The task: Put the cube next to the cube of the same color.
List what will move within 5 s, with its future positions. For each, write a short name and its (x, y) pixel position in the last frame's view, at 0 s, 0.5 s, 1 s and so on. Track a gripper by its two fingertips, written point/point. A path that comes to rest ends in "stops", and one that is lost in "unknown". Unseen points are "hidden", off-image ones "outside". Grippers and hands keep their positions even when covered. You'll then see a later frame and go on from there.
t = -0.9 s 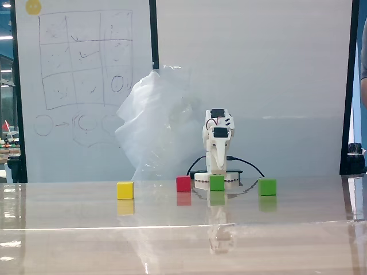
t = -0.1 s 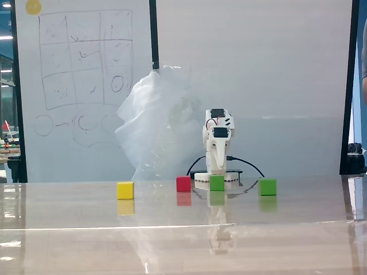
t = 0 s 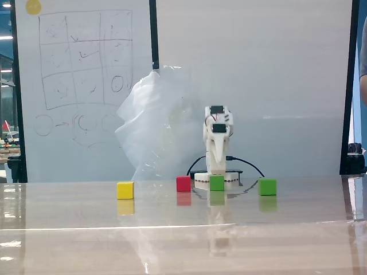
green cube: (217, 183) (217, 183) (217, 183) (217, 183) (217, 182) (224, 174) (236, 161) (250, 164) (254, 170) (245, 173) (243, 181)
white robot gripper: (220, 164)/(218, 163) (216, 143)/(215, 143) (220, 148)/(217, 149) (220, 167)/(217, 174) (219, 178)/(217, 180) (225, 174)/(224, 173) (237, 161)/(235, 160) (252, 164)/(249, 163) (257, 170)/(252, 169) (248, 173)/(244, 172) (245, 181)/(241, 180)

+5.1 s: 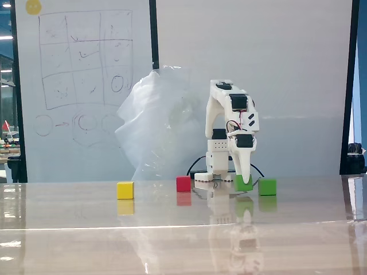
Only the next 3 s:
white robot gripper: (246, 183)/(242, 182) (252, 187)/(247, 186) (246, 155)/(239, 171) (224, 129)/(223, 138) (212, 159)/(212, 161) (207, 171)/(208, 170) (207, 171)/(208, 170)

